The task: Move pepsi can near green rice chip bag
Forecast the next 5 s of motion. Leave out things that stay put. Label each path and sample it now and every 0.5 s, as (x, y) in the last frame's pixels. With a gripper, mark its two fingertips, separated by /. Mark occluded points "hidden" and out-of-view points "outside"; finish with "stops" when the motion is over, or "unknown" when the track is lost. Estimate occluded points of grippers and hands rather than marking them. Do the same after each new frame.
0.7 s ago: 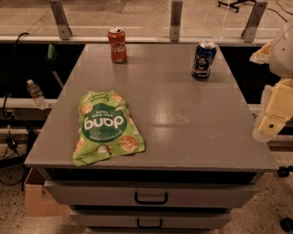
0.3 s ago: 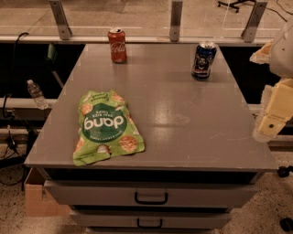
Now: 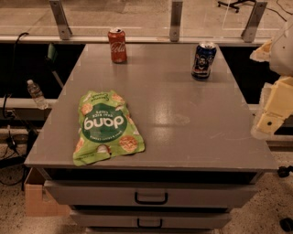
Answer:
blue pepsi can: (204, 61) (204, 61) (204, 61) (204, 61) (204, 61) (202, 61) (201, 58) (198, 49) (180, 59) (159, 75) (146, 88)
robot gripper: (257, 134)/(251, 57) (242, 109)/(247, 46) (223, 87)/(236, 41) (207, 71)/(223, 40) (199, 65)/(213, 41) (194, 64)/(203, 47) (193, 59)/(200, 46) (191, 51)/(198, 37) (174, 62)/(179, 46) (154, 81)/(155, 62) (141, 94)/(142, 75)

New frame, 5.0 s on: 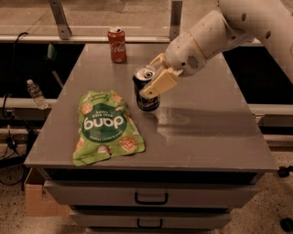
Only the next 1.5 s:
blue pepsi can: (146, 88) (140, 96) (139, 101) (141, 101)
robot gripper: (141, 94)/(142, 75) (135, 102)/(136, 82) (133, 108)/(134, 86) (145, 109)/(136, 81)

